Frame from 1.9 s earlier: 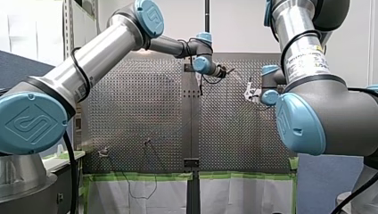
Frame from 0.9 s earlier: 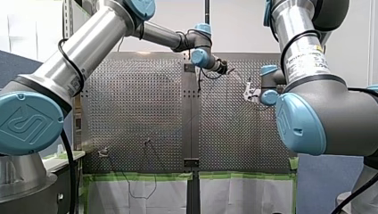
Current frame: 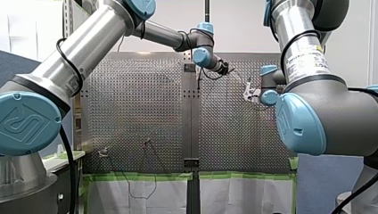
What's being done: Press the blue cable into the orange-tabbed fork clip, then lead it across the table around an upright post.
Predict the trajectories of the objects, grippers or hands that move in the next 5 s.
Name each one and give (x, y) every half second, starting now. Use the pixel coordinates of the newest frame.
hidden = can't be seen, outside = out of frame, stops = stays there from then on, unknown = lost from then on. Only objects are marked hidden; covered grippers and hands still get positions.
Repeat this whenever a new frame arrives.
robot's left gripper: (227, 69) (229, 66) (227, 67) (223, 70) (218, 62) (217, 59) (220, 58) (221, 58) (219, 59) stops

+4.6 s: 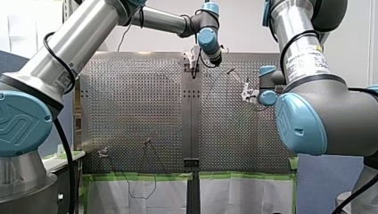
blue cable: (175, 137) (175, 137) (175, 137) (175, 137) (175, 137) (175, 136) (176, 134) (182, 132) (187, 130) (192, 127) (196, 126)
robot's left gripper: (218, 60) (218, 60) (218, 62) (217, 63) (216, 51) (211, 38) (209, 39) (213, 58) (211, 68) (205, 77) (198, 87)
robot's right gripper: (257, 96) (257, 96) (257, 96) (257, 96) (257, 96) (256, 98) (262, 104) (267, 124) (276, 137) (284, 150) (286, 166)

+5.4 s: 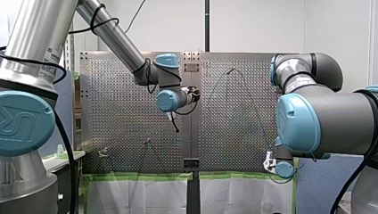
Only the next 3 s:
robot's left gripper: (196, 93) (191, 100) (177, 119) (169, 143) (168, 147) stops

